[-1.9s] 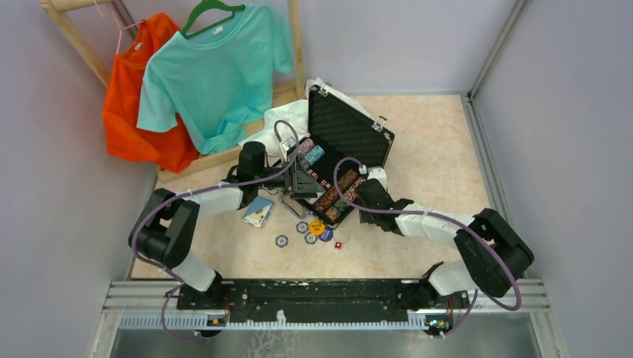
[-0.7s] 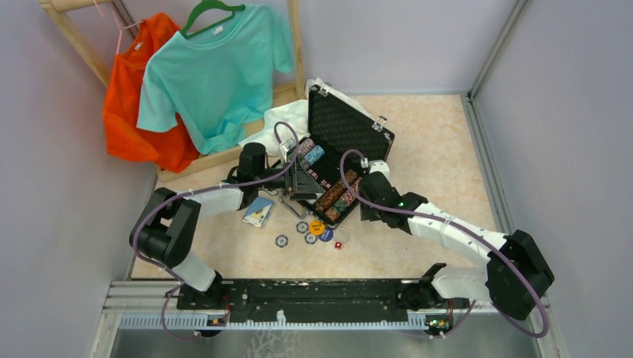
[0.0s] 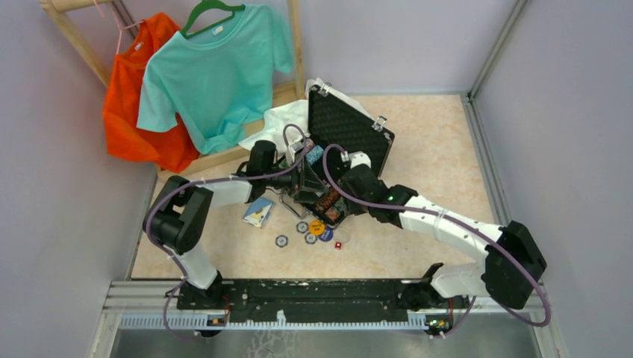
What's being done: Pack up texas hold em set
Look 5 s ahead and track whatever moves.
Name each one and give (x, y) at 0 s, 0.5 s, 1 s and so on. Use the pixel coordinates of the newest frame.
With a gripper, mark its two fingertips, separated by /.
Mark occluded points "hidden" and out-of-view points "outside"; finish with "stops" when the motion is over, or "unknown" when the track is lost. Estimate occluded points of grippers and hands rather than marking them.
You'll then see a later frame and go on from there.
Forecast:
robot's left gripper: (321, 200)/(329, 191) (324, 202)/(330, 191) (326, 202)/(331, 191) (329, 201)/(331, 196) (332, 205)/(334, 202) (333, 205)/(334, 203) (316, 189)/(318, 185) (296, 190)/(300, 187) (292, 186)/(297, 183) stops
robot's right gripper: (345, 204)/(356, 201) (332, 204)/(343, 200) (325, 205)/(336, 200) (323, 208)/(334, 203) (323, 205)/(334, 200) (323, 205)/(335, 200) (313, 218)/(328, 209) (322, 211)/(325, 210) (313, 203)/(313, 203) (314, 205)/(315, 205) (318, 208)/(318, 208)

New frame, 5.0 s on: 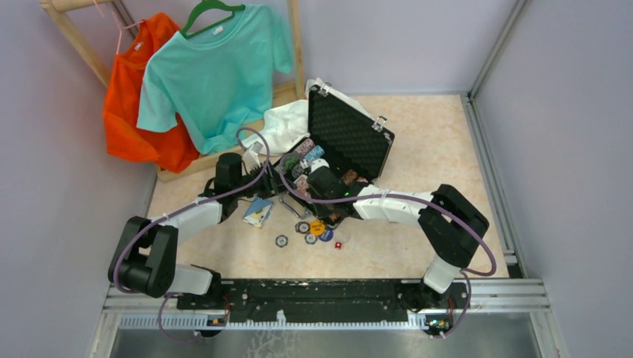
robot's left gripper: (291, 188)/(296, 186) (291, 188)/(296, 186) (291, 189)/(297, 186) (289, 184)/(295, 182) (261, 181)/(275, 170) (253, 188)/(264, 174) stops
robot's right gripper: (318, 208)/(318, 208) (322, 202)/(322, 202) (338, 195)/(339, 194) (335, 187)/(335, 187) (294, 224)/(306, 215) (295, 233)/(308, 223) (298, 232)/(310, 221) (293, 229)/(305, 218) (294, 233)/(306, 222) (297, 230)/(305, 223) (299, 230)/(307, 223)

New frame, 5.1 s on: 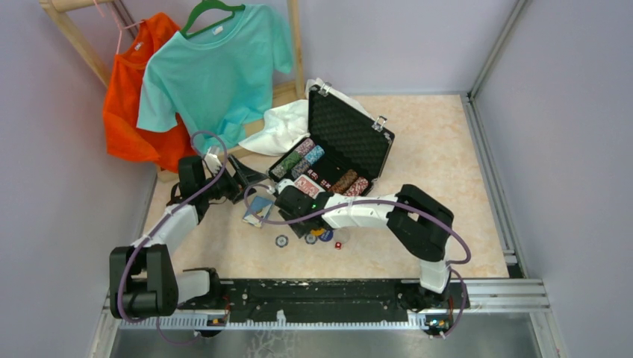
robot's left gripper: (256, 189)/(266, 176) (271, 198)/(278, 188) (289, 210)/(293, 203) (294, 210)/(297, 204) (296, 207)/(298, 203) (299, 208)/(300, 206) (300, 210)/(301, 209) (301, 209)/(301, 209) (304, 207)/(304, 207) (304, 199)/(304, 199) (310, 204)/(310, 204)
robot's right gripper: (299, 229)/(307, 222) (294, 216)/(303, 208) (296, 212)/(305, 204) (296, 213)/(304, 205) (297, 214)/(305, 206) (296, 214)/(304, 206) (296, 214)/(304, 206) (296, 214)/(304, 206) (301, 215)/(311, 205) (319, 208)/(326, 201) (318, 207)/(321, 203)

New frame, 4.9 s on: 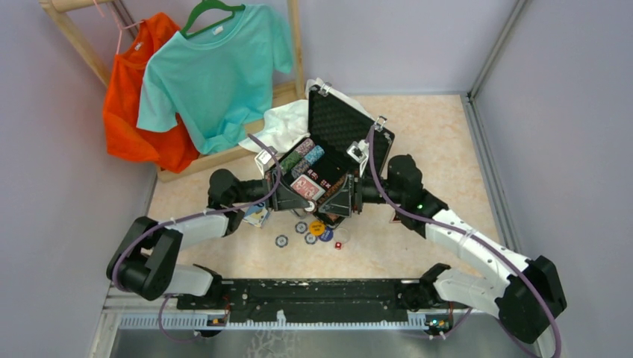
black and white poker chip: (310, 206) (312, 208) (314, 210) (317, 211) (319, 201) (336, 193) (336, 192) (335, 193) (333, 195) hidden hidden
robot's left gripper: (309, 203)/(309, 203) (312, 206)/(312, 206) (314, 207)/(314, 207) (318, 209)/(317, 211) (296, 187)/(299, 189) (287, 190)/(295, 191) stops
robot's right gripper: (318, 207)/(321, 203) (316, 208)/(319, 205) (317, 207)/(317, 206) (318, 207)/(318, 207) (321, 199)/(322, 199) (336, 192)/(336, 191) (334, 189)/(334, 189) (331, 192)/(331, 192) (331, 193)/(331, 193) (328, 196)/(329, 196) (326, 194)/(332, 190)

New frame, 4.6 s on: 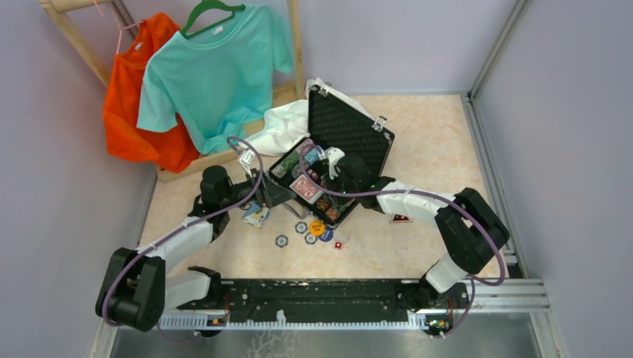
blue and white poker chip: (282, 240) (282, 240) (282, 240) (282, 240) (282, 240) (282, 240) hidden hidden hidden (268, 244) (253, 252)
robot's left gripper: (288, 191)/(296, 194) (289, 191)/(296, 194) (288, 192)/(296, 194) (288, 192)/(296, 194) (287, 192)/(295, 194) (244, 183)/(259, 170) (233, 193)/(244, 176) (238, 197)/(248, 179) stops
robot's right gripper: (326, 198)/(331, 194) (326, 192)/(331, 188) (316, 197)/(316, 197) (322, 197)/(322, 197) (320, 195)/(321, 195) (276, 235)/(287, 221) (279, 248)/(291, 233) (278, 244)/(287, 233) (279, 242)/(286, 234) (283, 238)/(288, 231) (287, 228)/(299, 216)

